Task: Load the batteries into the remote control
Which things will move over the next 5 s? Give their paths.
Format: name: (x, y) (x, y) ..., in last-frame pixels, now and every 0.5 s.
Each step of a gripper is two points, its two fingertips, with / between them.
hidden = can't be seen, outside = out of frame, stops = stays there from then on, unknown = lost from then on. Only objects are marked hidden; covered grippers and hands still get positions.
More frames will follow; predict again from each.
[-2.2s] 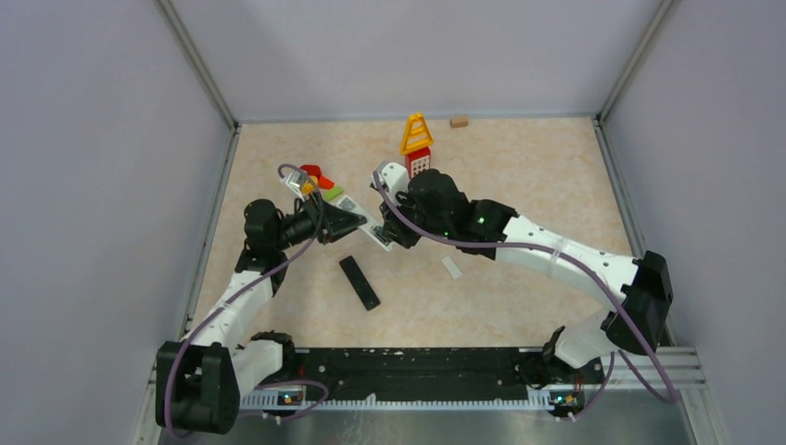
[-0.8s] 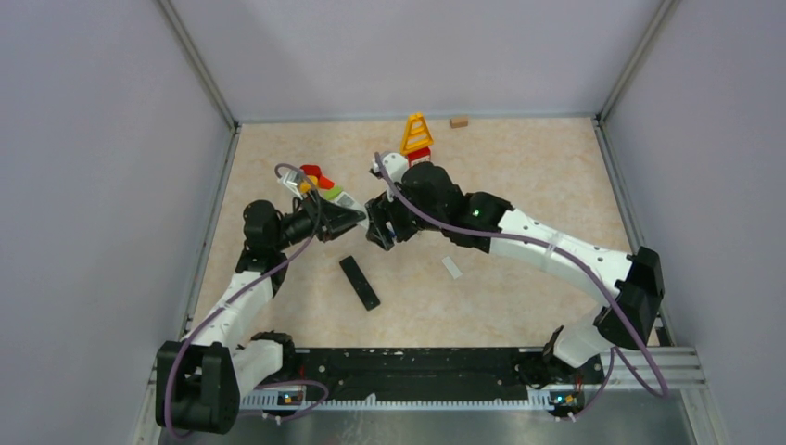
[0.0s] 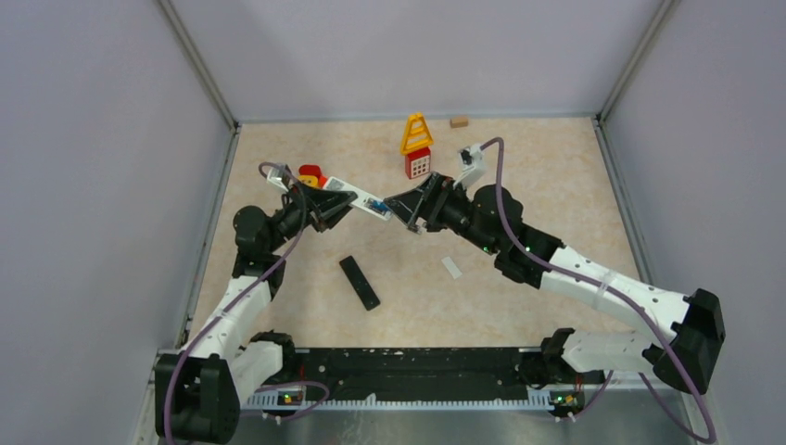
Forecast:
robot's right gripper: (386, 199)/(407, 201) (398, 188)/(404, 190) (388, 197)/(394, 199) (390, 195)/(398, 197) (389, 196)/(397, 198) (384, 194)/(392, 197) (388, 196)/(399, 198) (389, 196)/(398, 198) (386, 197)/(395, 199) (392, 200)/(402, 201) (387, 197)/(398, 199)

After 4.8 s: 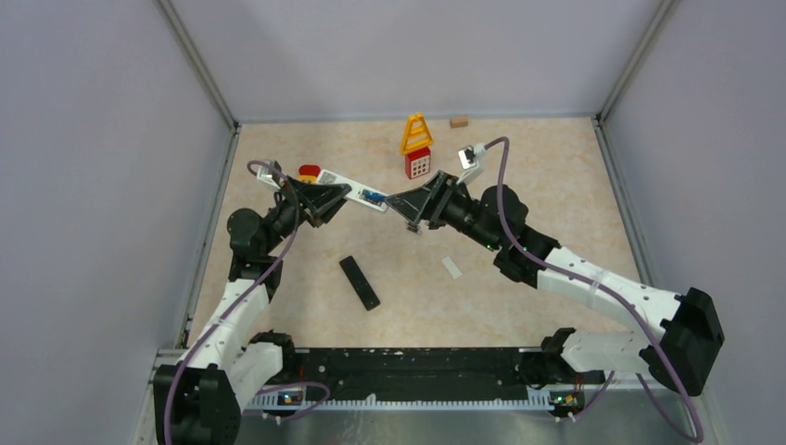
white remote control: (352, 191) (352, 191) (349, 187) (346, 185) (349, 192) (357, 207) (383, 236) (400, 254) (400, 263) stops
robot's left gripper: (350, 188)/(348, 184) (350, 189)/(348, 185) (347, 187)/(345, 183) (345, 187)/(345, 184) (346, 192)/(349, 191) (349, 202)/(352, 200) (382, 236)/(385, 234) (398, 253)/(402, 250) (390, 263)/(398, 258) (370, 265)/(389, 252) (388, 248)/(405, 240)
robot's right gripper: (388, 197)/(400, 198) (386, 195)/(396, 198) (381, 194)/(389, 196) (382, 193)/(396, 196) (402, 209)/(425, 210) (428, 240)/(455, 237) (442, 273)/(464, 267) (449, 277)/(467, 271) (450, 277)/(463, 271) (450, 274)/(457, 271) (447, 269)/(453, 266)

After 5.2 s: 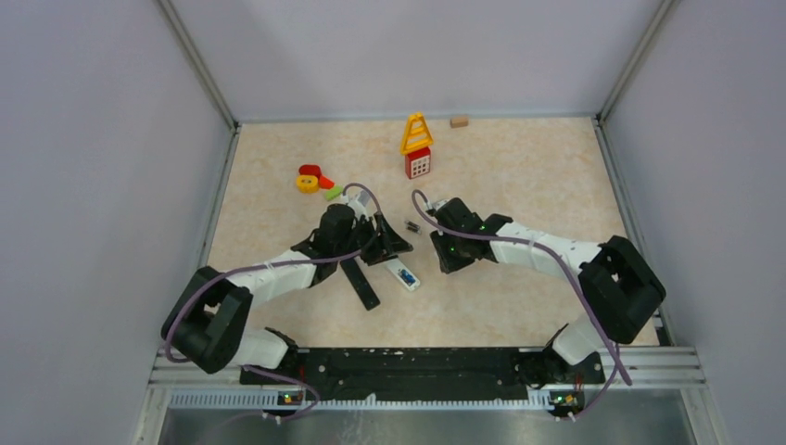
white battery cover: hidden (428, 254) (425, 250) (424, 242) (419, 230) (417, 233) (415, 259) (410, 277) stops
robot's left gripper: (399, 254)/(412, 247) (415, 256)/(424, 250) (425, 252)/(425, 252) (418, 237)/(418, 237) (414, 217)/(414, 217) (409, 220)/(411, 213) (372, 254)/(393, 240) (374, 267)/(387, 260) stops
robot's right gripper: (444, 268)/(450, 265) (430, 269)/(436, 265) (424, 270)/(436, 263) (420, 244)/(444, 249) (419, 228)/(427, 236) (419, 230)/(419, 230) (416, 275)/(416, 275) (410, 275)/(410, 275) stops

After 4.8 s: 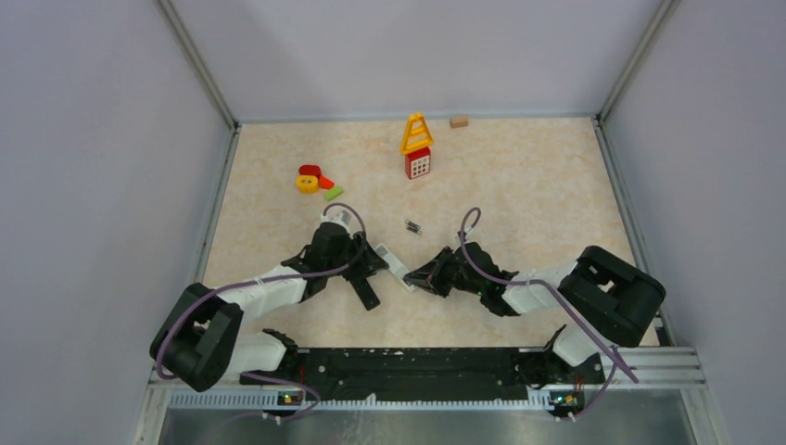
robot's left gripper: (377, 270)/(387, 265) (378, 272)/(388, 267) (380, 269)/(390, 264) (382, 272)/(394, 266) (387, 274)/(399, 268) (388, 275)/(399, 268) (378, 273)/(395, 265) (361, 255)/(381, 248) (374, 247)/(388, 245) stops
robot's right gripper: (406, 276)/(406, 277) (407, 276)/(408, 276) (409, 280)/(409, 281) (404, 284)/(404, 285) stops

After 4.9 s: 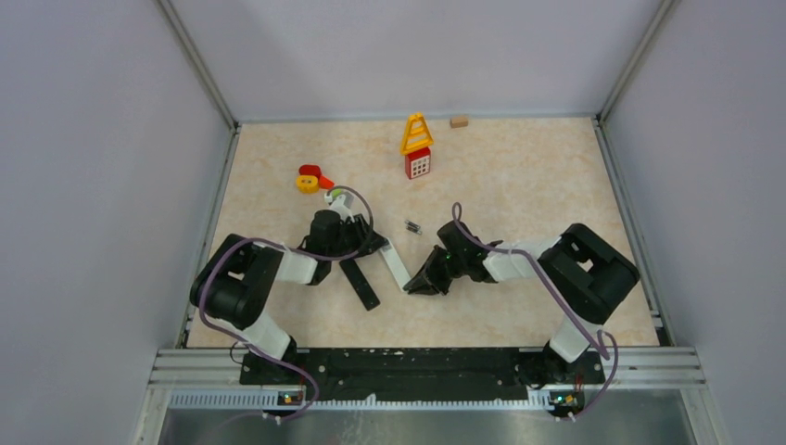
white remote control: (394, 264) (393, 264) (393, 264) (397, 263) (482, 240) (497, 244) (502, 246) (502, 246) (502, 246) hidden hidden
white battery cover: (403, 278) (402, 279) (402, 279) (405, 277) (483, 255) (497, 259) (502, 261) (502, 261) hidden hidden hidden
black remote control: (360, 283) (360, 283) (360, 283) (360, 283) (360, 283) (360, 283) (362, 283) (372, 274) (388, 253) (393, 239) (396, 234)
robot's left gripper: (380, 245)/(387, 243) (369, 230)/(381, 226) (327, 239)/(355, 226) (305, 271)/(335, 254) (310, 269)/(338, 254) (338, 286)/(364, 272) (349, 278)/(366, 271) (363, 270)/(375, 266) (385, 240)/(394, 236) (394, 226)/(399, 224) (399, 220)/(399, 220)
robot's right gripper: (406, 287)/(408, 289) (414, 270)/(428, 278) (379, 263)/(405, 253) (395, 272)/(406, 266) (475, 244)/(488, 244) (492, 248)/(515, 254) (488, 238)/(517, 245) (444, 238)/(470, 238) (389, 266)/(408, 260) (382, 252)/(396, 250) (385, 245)/(389, 243)

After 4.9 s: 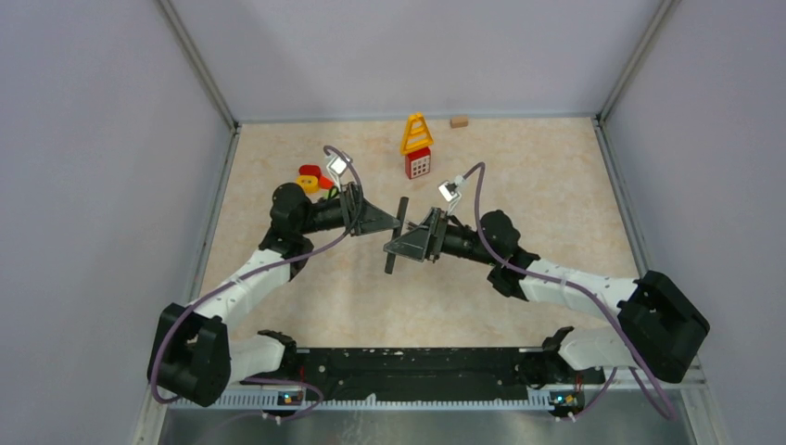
black remote control: (397, 235) (393, 227) (395, 221) (396, 228) (399, 236) (407, 246) (409, 243) (408, 233) (401, 218) (396, 213) (393, 218)
robot's left gripper: (399, 221)/(400, 221) (397, 214)/(398, 213) (374, 211)/(391, 216) (382, 238)/(399, 245) (388, 247)/(391, 247) (394, 256)/(396, 257) (394, 268)/(394, 270) (397, 233)/(405, 244) (393, 210)/(397, 210) (395, 208)/(396, 207) (389, 218)/(391, 218)
robot's right gripper: (384, 245)/(391, 244) (380, 242)/(382, 241) (381, 227)/(387, 235) (386, 230)/(391, 241) (386, 222)/(399, 244) (423, 236)/(440, 232) (431, 261)/(431, 256) (426, 236)/(426, 234) (417, 220)/(417, 220) (408, 224)/(408, 224) (415, 237)/(421, 244)

